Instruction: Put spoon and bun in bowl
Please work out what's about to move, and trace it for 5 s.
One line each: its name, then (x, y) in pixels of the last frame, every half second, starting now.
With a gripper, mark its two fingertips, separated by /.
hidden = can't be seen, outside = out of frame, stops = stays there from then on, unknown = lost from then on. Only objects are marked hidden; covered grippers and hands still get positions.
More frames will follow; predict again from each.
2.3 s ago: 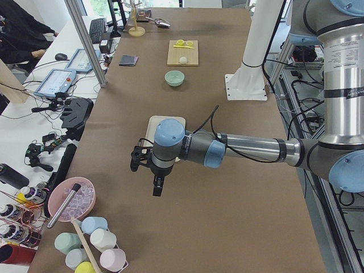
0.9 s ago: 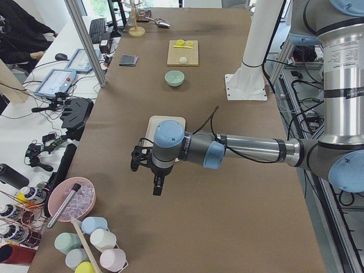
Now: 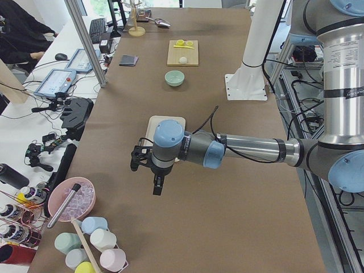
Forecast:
white spoon: hidden hidden hidden hidden hidden (169, 134) (169, 134) (169, 134) (169, 134) (167, 125) (163, 113)
robot's left gripper: (156, 191)/(160, 171) (156, 190)/(159, 170) (155, 189)/(159, 169) (155, 177)/(158, 158) (150, 143)/(152, 126) (151, 126)/(152, 112) (160, 129)/(159, 116) (169, 130)/(167, 119) (172, 135)/(170, 124) (171, 135)/(171, 130) (170, 129)/(170, 127)

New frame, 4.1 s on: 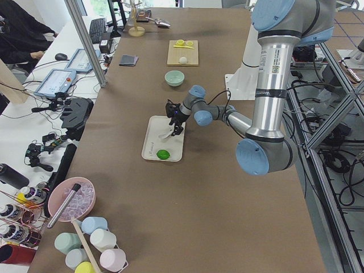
white spoon: (169, 134) (166, 122) (163, 111) (159, 99) (160, 94) (162, 90) (164, 86) (170, 83) (175, 80) (180, 76) (184, 72)
robot's left gripper: (172, 135)/(170, 125) (171, 134)/(171, 131) (169, 125)/(169, 123) (164, 101)/(163, 98) (167, 87)/(166, 85) (169, 86)/(168, 84) (169, 87)/(168, 85) (168, 87)/(168, 85) (173, 83)/(172, 81) (189, 76)/(189, 74) (187, 73)/(187, 71)
robot's right gripper: (176, 5)/(177, 2) (176, 5)/(177, 2) (176, 6)/(177, 2) (174, 13)/(175, 9) (177, 33)/(179, 28) (181, 53)/(182, 48) (180, 60)/(181, 54) (181, 61)/(182, 59) (179, 57)/(180, 56) (175, 53)/(175, 52) (175, 53)/(175, 53)

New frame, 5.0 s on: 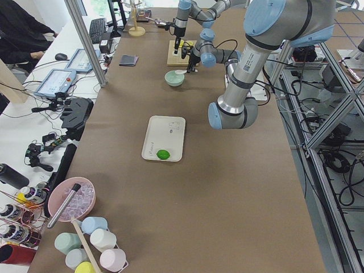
white round bun: (183, 60) hidden hidden hidden hidden hidden hidden hidden hidden (173, 81) (173, 81)
robot's left gripper: (188, 73)/(188, 71) (184, 74)/(184, 72) (179, 73)/(179, 71) (168, 77)/(170, 67) (158, 91)/(162, 80) (157, 95)/(162, 84) (157, 96)/(161, 85) (154, 99)/(158, 88) (140, 121)/(147, 110) (137, 157)/(143, 142) (143, 183)/(146, 163)
robot's right gripper: (175, 53)/(175, 53) (176, 54)/(176, 54) (176, 55)/(176, 54) (175, 56)/(175, 56) (173, 66)/(173, 65) (172, 70)/(173, 68) (171, 70)/(173, 65) (169, 59)/(169, 53) (169, 45)/(168, 38) (166, 22)/(165, 14) (171, 5)/(170, 1)

